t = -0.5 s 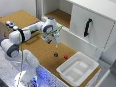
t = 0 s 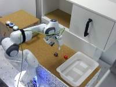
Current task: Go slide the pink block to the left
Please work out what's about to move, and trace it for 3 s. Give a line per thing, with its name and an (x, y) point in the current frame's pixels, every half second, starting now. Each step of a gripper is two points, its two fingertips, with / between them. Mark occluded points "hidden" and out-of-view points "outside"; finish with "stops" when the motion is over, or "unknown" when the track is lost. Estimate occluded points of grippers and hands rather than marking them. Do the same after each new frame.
gripper: (59, 46)/(55, 43) (62, 51)/(58, 47) (64, 53)/(60, 49) (65, 53)/(63, 51) (66, 55)/(66, 54) (67, 56)/(67, 56) (67, 56)/(67, 56)

